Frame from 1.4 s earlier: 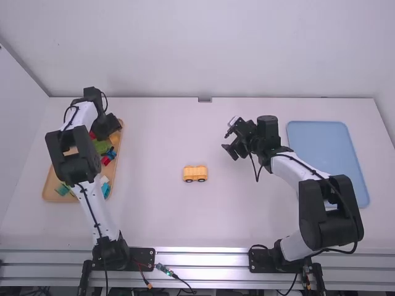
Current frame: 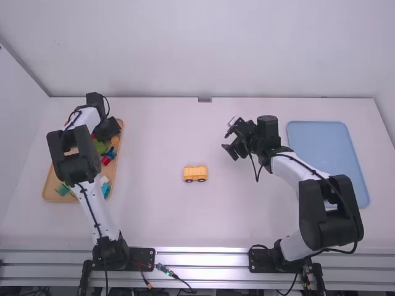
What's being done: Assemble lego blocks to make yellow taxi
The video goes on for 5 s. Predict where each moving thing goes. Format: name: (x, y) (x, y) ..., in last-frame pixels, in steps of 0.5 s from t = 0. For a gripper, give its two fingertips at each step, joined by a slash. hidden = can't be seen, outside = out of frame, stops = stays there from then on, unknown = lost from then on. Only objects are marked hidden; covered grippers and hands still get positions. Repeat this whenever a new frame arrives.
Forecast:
yellow lego roof block: (113, 138) (113, 138) (112, 138) (122, 141) (146, 148) (165, 169) (167, 175) stops
robot's left gripper: (110, 139)/(117, 134) (111, 138)/(116, 135) (111, 137)/(116, 134) (110, 133)/(115, 130) (140, 140)/(145, 143) (166, 167)/(166, 172) (165, 169)/(164, 175) (166, 172)/(166, 177) (167, 166)/(166, 186) (167, 160)/(166, 182) (168, 162)/(166, 185)
robot's right gripper: (222, 145)/(238, 127) (222, 145)/(238, 127) (222, 145)/(238, 127) (222, 145)/(238, 127) (223, 145)/(238, 127) (223, 145)/(239, 126) (223, 145)/(239, 126) (223, 145)/(238, 126) (223, 145)/(238, 126) (223, 145)/(239, 126) (219, 153)/(232, 133)

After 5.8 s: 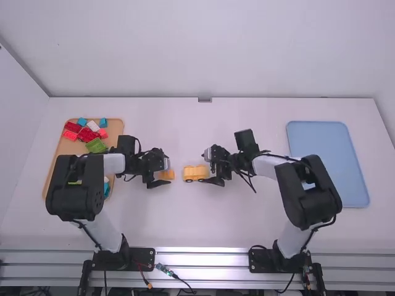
robot's left gripper: (168, 159)/(170, 182) (170, 163)/(171, 185) (171, 161)/(172, 184) (171, 163)/(172, 183) (169, 164)/(170, 182) (170, 166)/(171, 182) (170, 168)/(171, 179) (171, 170)/(171, 176) (171, 170)/(171, 176) (172, 169)/(172, 175) (175, 168)/(176, 174)
robot's right gripper: (203, 180)/(203, 156) (198, 185)/(200, 160) (196, 185)/(198, 162) (194, 184)/(196, 162) (194, 185)/(196, 162) (194, 185)/(196, 162) (194, 185)/(196, 162) (194, 185)/(196, 162) (194, 183)/(196, 161) (194, 183)/(196, 162) (195, 184)/(196, 164)

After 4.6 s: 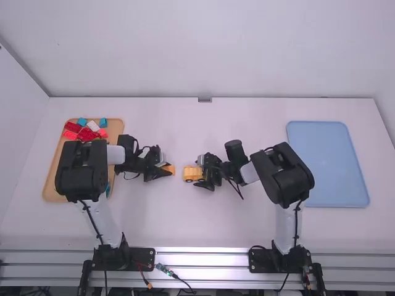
yellow lego roof block: (167, 170) (172, 171) (172, 168) (177, 168) (182, 168) (188, 168) (194, 170) stops
robot's left gripper: (171, 167)/(172, 173) (176, 169)/(176, 175) (176, 166)/(177, 172) (177, 164)/(177, 171) (189, 165)/(188, 172) (191, 165)/(191, 171) (198, 166)/(198, 172) stops

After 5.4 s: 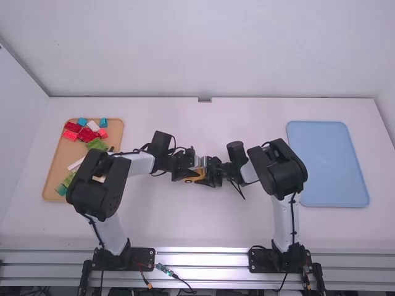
yellow lego roof block: (194, 171) (194, 171) (194, 170) (194, 170) (194, 170) (194, 170) (194, 169) (193, 169) (193, 168) (219, 148) (246, 141)
yellow lego car base with wheels: (194, 175) (194, 174) (194, 173) (194, 173) (194, 173) (194, 173) (194, 173) (194, 172) (194, 171) (220, 151) (247, 145)
robot's left gripper: (199, 168)/(199, 174) (199, 166)/(199, 173) (199, 166)/(199, 173) (199, 166)/(199, 173) (196, 156)/(198, 178) (183, 152)/(186, 175) (166, 153)/(168, 178) stops
robot's right gripper: (195, 180)/(195, 167) (195, 179)/(196, 166) (195, 179)/(196, 166) (195, 179)/(196, 165) (195, 180)/(196, 166) (195, 179)/(196, 165) (194, 182)/(195, 161) (190, 180)/(192, 160) (191, 177)/(192, 164) (207, 161)/(211, 149) (261, 138)/(272, 129)

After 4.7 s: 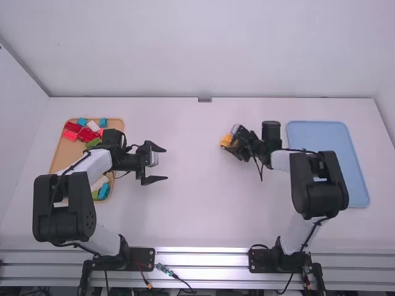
yellow lego roof block: (230, 139) (257, 143) (285, 146) (313, 150) (315, 153) (315, 156) hidden hidden hidden hidden (317, 157)
yellow lego car base with wheels: (230, 143) (257, 146) (285, 150) (312, 153) (313, 156) (314, 158) hidden hidden hidden hidden (314, 159)
robot's left gripper: (166, 152)/(168, 177) (166, 152)/(168, 177) (166, 152)/(168, 177) (166, 152)/(168, 177) (166, 152)/(168, 177) (166, 153)/(168, 178) (160, 130)/(171, 149) (151, 117)/(173, 124) (138, 109)/(161, 113) (124, 112)/(143, 112) (126, 138)/(135, 138)
robot's right gripper: (223, 149)/(229, 137) (287, 142)/(300, 136) (309, 149)/(323, 146) (306, 151)/(320, 149) (306, 154)/(324, 152) (301, 158)/(325, 157) (302, 147)/(328, 148) (292, 137)/(320, 141) (290, 137)/(316, 142) (270, 157)/(288, 157) (272, 181)/(280, 181)

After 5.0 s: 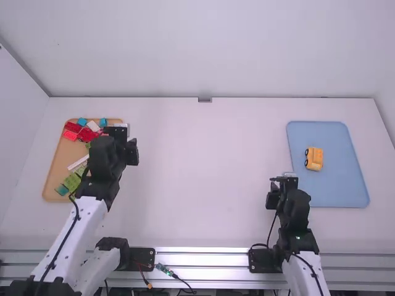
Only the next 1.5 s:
robot's left gripper: (126, 138)/(135, 138) (131, 164)/(131, 164) (133, 181)/(133, 181) (130, 173)/(130, 173)
robot's right gripper: (272, 181)/(280, 181) (279, 175)/(279, 175) (283, 170)/(283, 170) (284, 170)/(284, 170)

